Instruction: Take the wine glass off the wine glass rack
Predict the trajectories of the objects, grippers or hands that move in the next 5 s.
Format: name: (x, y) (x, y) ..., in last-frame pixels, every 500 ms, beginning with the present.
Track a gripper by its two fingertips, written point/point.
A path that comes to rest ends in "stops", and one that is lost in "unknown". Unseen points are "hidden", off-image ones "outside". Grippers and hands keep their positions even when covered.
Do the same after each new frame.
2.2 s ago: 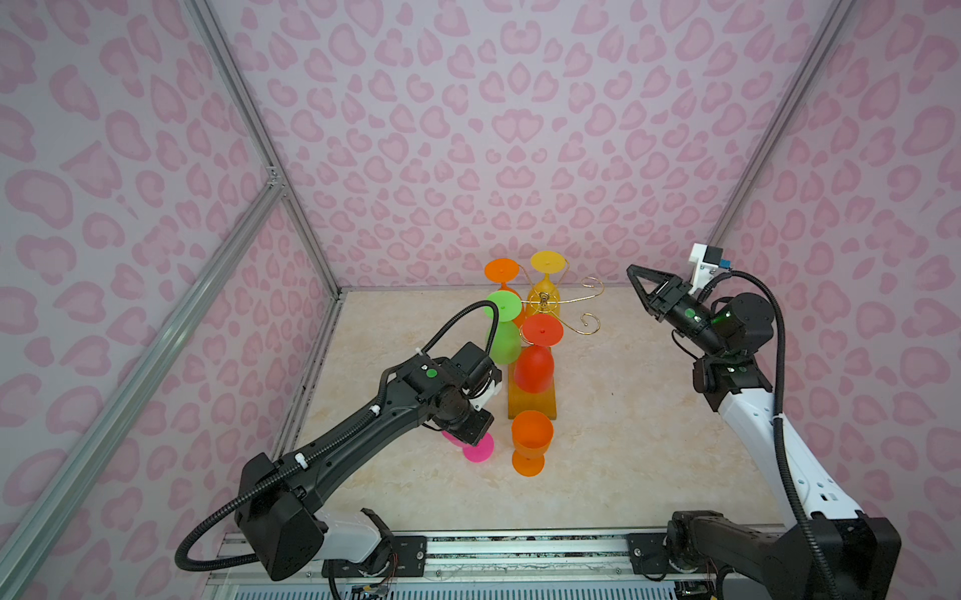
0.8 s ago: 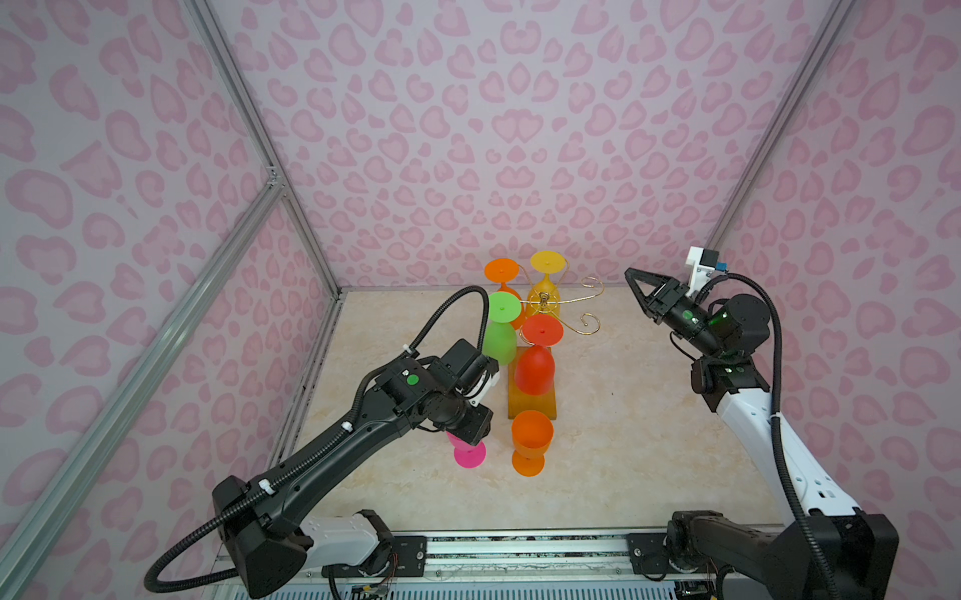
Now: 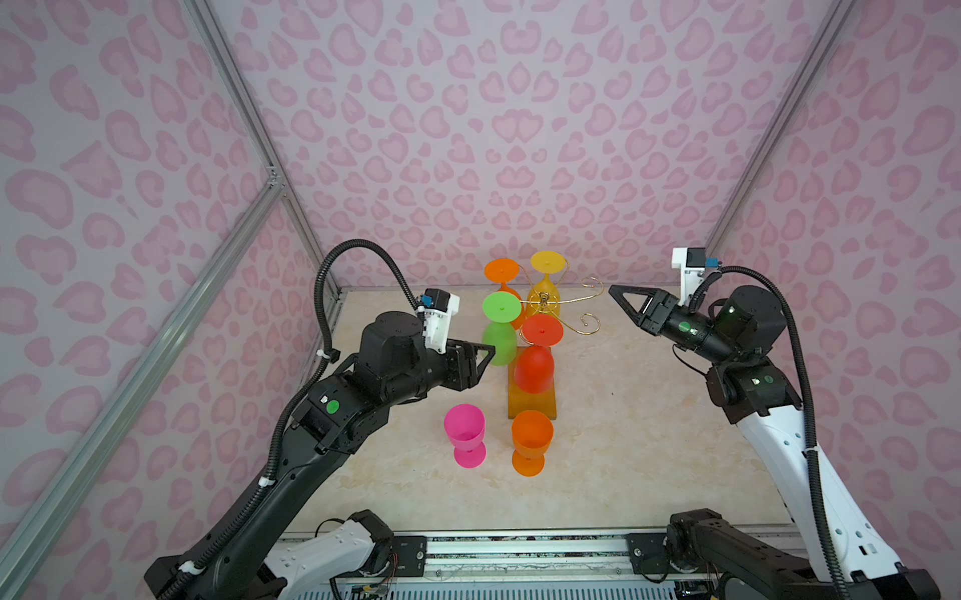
red wine glass: (536, 357) (536, 357) (536, 357) (535, 356) (534, 353) (537, 346) (539, 339) (539, 339) (537, 344) (541, 344) (548, 340)
robot's left gripper: (469, 344)/(494, 348) (476, 319)/(497, 318) (478, 317)/(498, 316) (480, 322)/(499, 322) (480, 323)/(499, 323) (479, 326)/(498, 325) stops
robot's right gripper: (611, 288)/(615, 290) (575, 324)/(581, 326) (558, 333)/(565, 334) (552, 328)/(558, 330) (553, 329)/(555, 330) (555, 322)/(555, 322) (558, 319)/(558, 320) (560, 313)/(560, 313) (550, 322)/(550, 322) (541, 323)/(541, 323) (547, 315)/(548, 316)

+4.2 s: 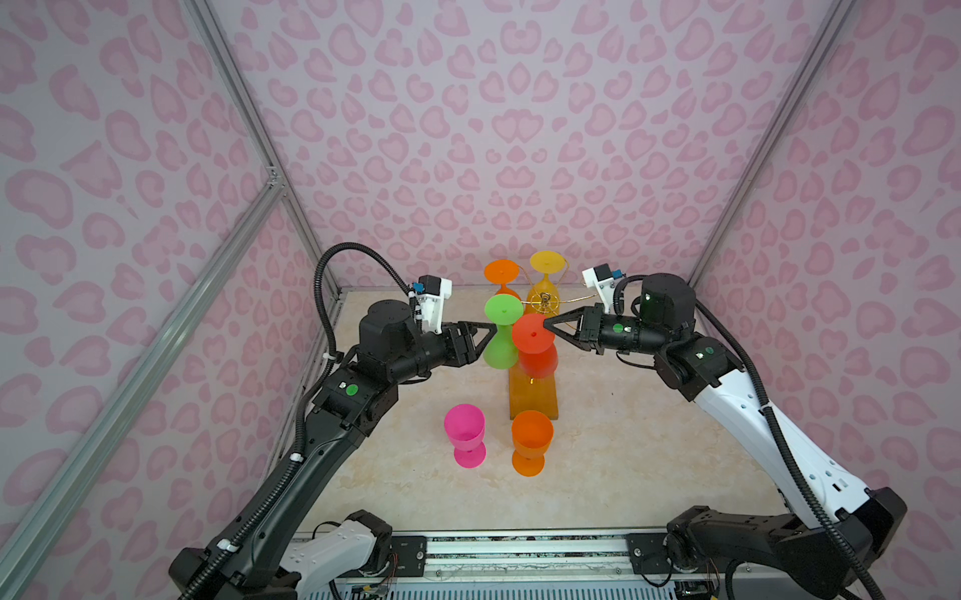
red wine glass: (536, 346) (544, 342) (551, 339) (559, 334) (574, 348) (584, 355) (579, 337) (566, 307) (554, 276) (537, 272) (528, 272)
robot's left gripper: (476, 327)/(495, 327) (477, 330)/(495, 330) (476, 330)/(494, 330) (475, 330)/(493, 330) (474, 320)/(492, 320) (471, 316)/(490, 316) (472, 314)/(491, 314) (484, 299)/(495, 302) (495, 287)/(502, 293) stops
robot's right gripper: (544, 324)/(544, 324) (541, 320)/(541, 321) (553, 313)/(553, 313) (571, 311)/(571, 311) (592, 326)/(592, 327) (606, 343)/(606, 343) (627, 321)/(627, 321) (635, 276)/(635, 276) (611, 263)/(610, 263) (590, 266)/(590, 266) (584, 259)/(583, 259)

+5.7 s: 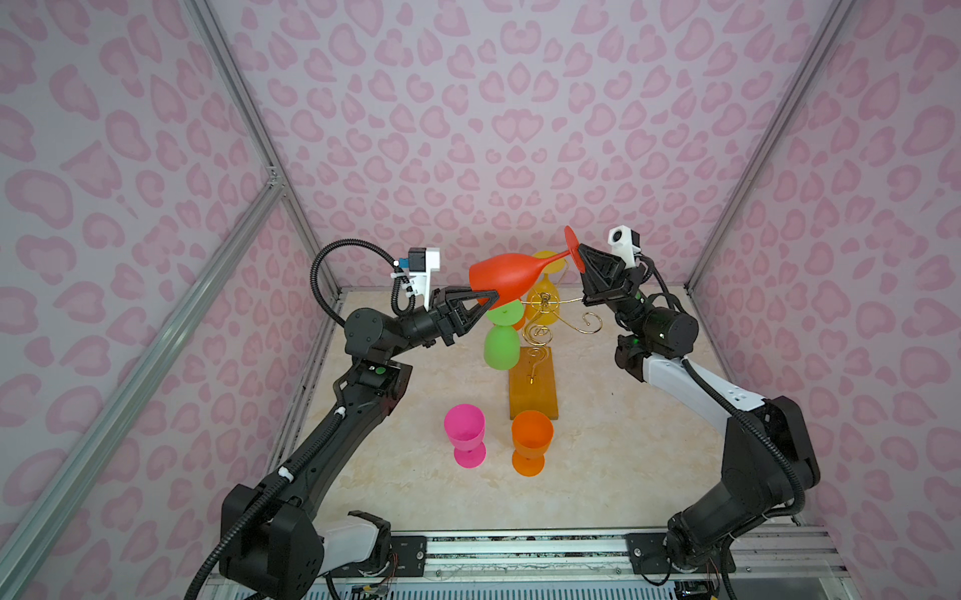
red wine glass: (518, 273) (502, 274) (468, 280) (407, 304) (410, 340) (425, 371) (431, 386) (432, 393) (435, 397) stops
robot's left gripper: (496, 291)/(497, 295) (492, 296)/(492, 297) (461, 296)/(462, 297) (409, 320)/(411, 320) (423, 346)/(424, 346) (440, 371)/(441, 371) (446, 388)/(448, 388) (447, 397)/(449, 398) (447, 401)/(451, 402) (446, 395)/(457, 397) (446, 375)/(463, 377)
robot's right gripper: (580, 247)/(578, 248) (583, 241)/(572, 246) (606, 238)/(595, 241) (615, 259)/(617, 260) (618, 279)/(623, 281) (620, 282)/(625, 286) (617, 285)/(622, 288) (615, 286)/(620, 289) stops

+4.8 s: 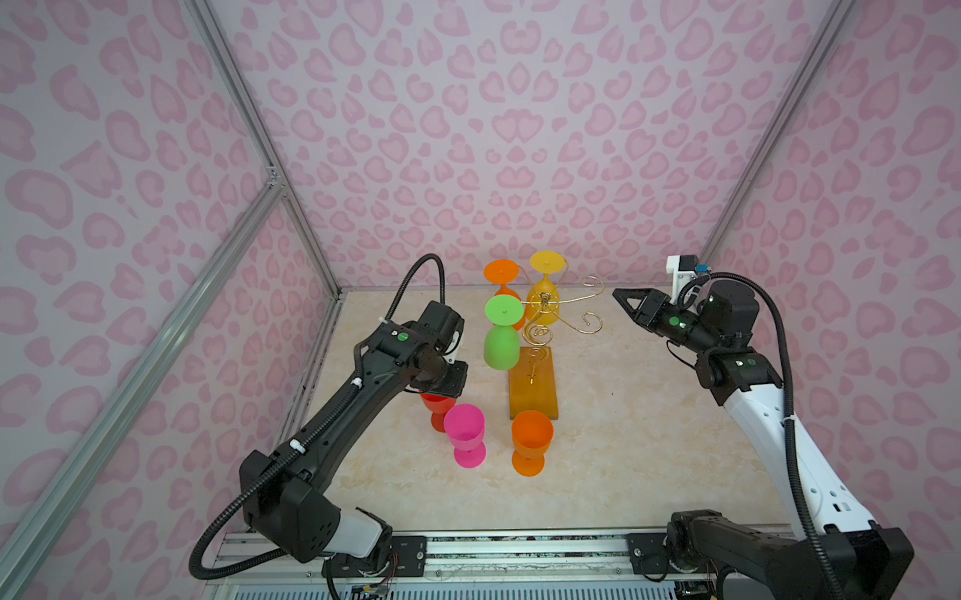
robot's left gripper: (447, 385)/(461, 388) (444, 347)/(469, 345) (480, 328)/(491, 314) (493, 330)/(502, 314) (498, 329)/(507, 314) (502, 325)/(510, 311) (501, 322)/(509, 309) stops
robot's right gripper: (615, 292)/(620, 295) (615, 296)/(620, 300) (621, 296)/(626, 300) (619, 297)/(624, 301) (623, 298)/(628, 302) (627, 300)/(631, 304) stops

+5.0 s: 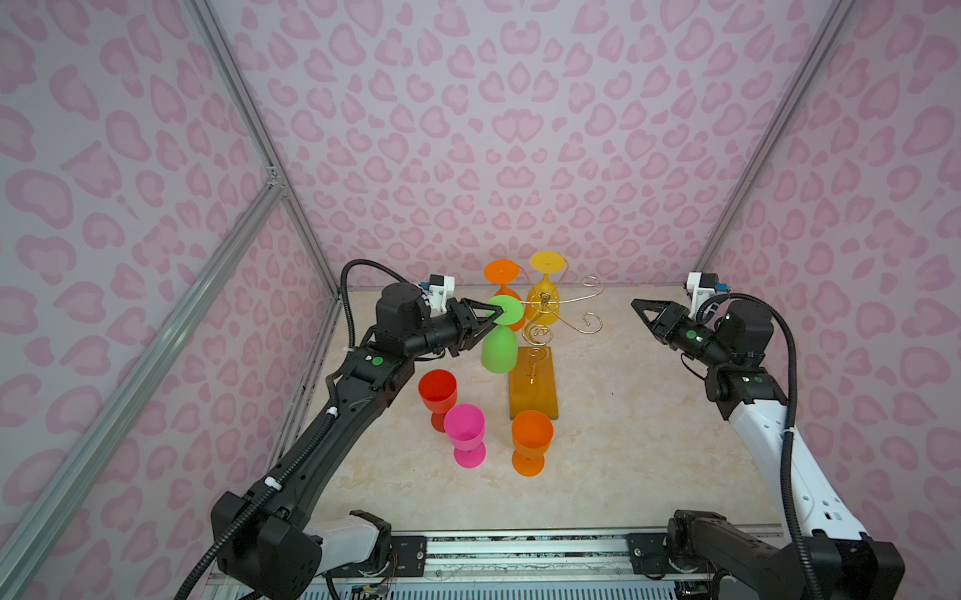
green wine glass: (502, 336) (499, 337) (499, 337) (499, 336) (499, 334) (502, 327) (495, 324) (492, 319) (490, 315) (503, 315) (510, 321)
robot's left gripper: (496, 320)/(501, 310) (495, 316)/(499, 306) (495, 315)/(499, 306) (496, 314)/(499, 308) (497, 314)/(498, 311) (496, 313)/(496, 312) (489, 310)/(490, 309) (480, 307)/(481, 306) (484, 299)/(484, 298) (497, 298)/(497, 297) (509, 312)/(509, 310)

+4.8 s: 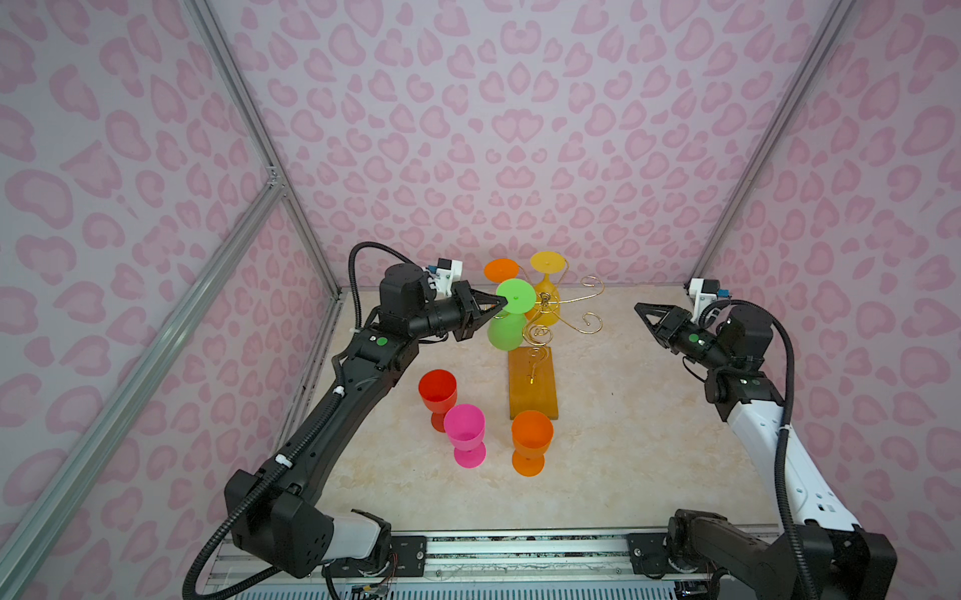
green wine glass: (510, 315) (509, 331) (503, 346) (495, 352) (497, 306) (519, 272) (546, 262) (556, 262) (559, 259) (564, 258) (572, 261)
robot's left gripper: (506, 302)/(506, 301) (507, 322)/(508, 321) (496, 334)/(497, 333) (483, 351)/(484, 350) (476, 315)/(476, 315) (495, 271)/(494, 271) (511, 265)/(510, 265) (518, 264)/(516, 263) (520, 258)/(518, 257) (520, 252)/(518, 251) (522, 249)/(516, 246)
robot's right gripper: (637, 306)/(640, 311) (637, 305)/(640, 310) (637, 304)/(640, 310) (632, 300)/(635, 305) (630, 290)/(633, 294) (621, 266)/(621, 267) (600, 262)/(597, 262) (601, 267)/(597, 266) (597, 270)/(592, 268) (598, 271)/(594, 270) (601, 275)/(600, 274)

